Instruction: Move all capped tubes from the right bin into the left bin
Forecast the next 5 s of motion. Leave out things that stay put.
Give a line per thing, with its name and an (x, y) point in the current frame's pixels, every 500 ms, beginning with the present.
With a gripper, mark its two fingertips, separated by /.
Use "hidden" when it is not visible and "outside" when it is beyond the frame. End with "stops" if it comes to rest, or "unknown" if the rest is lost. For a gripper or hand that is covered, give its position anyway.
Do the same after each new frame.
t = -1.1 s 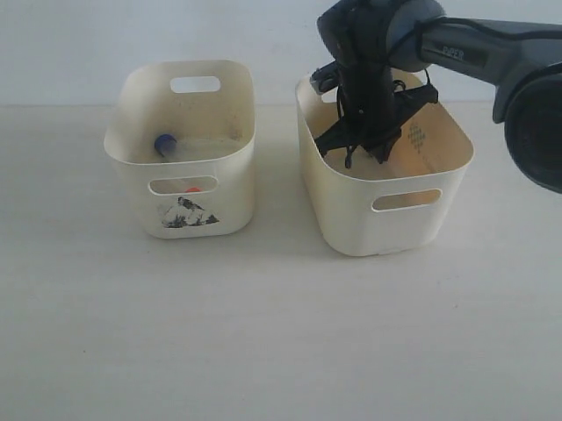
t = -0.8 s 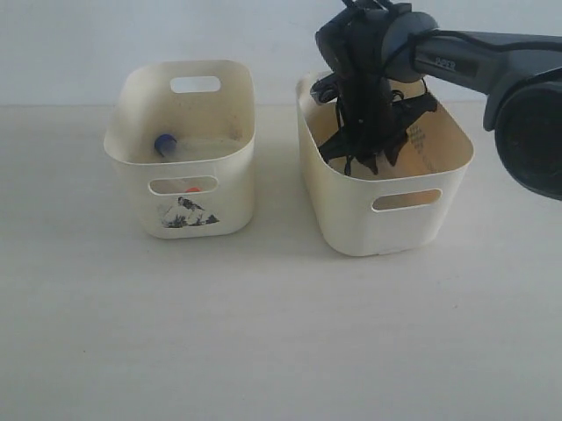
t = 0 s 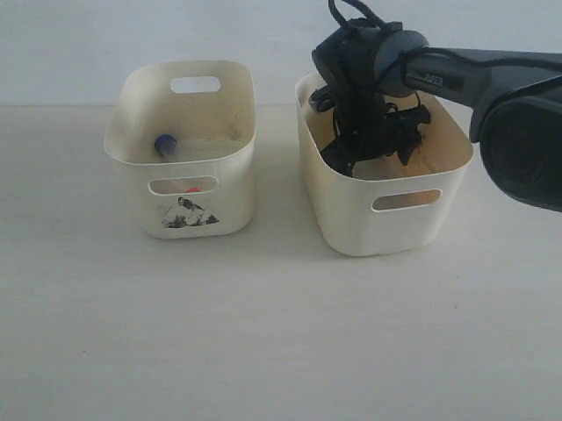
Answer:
clear tube with blue cap: hidden hidden hidden hidden (261, 71) (189, 117) (234, 158) stops
plain cream plastic bin: (383, 164) (389, 159) (388, 159) (377, 162) (369, 167) stops
robot's right gripper: (348, 181)/(394, 160) (358, 179)/(395, 160) (369, 176)/(387, 167) (344, 148)/(364, 142) (226, 58)/(251, 64) (159, 46)/(182, 50) (273, 40)/(274, 40) (389, 20)/(389, 20) (399, 9)/(400, 9) outside outside

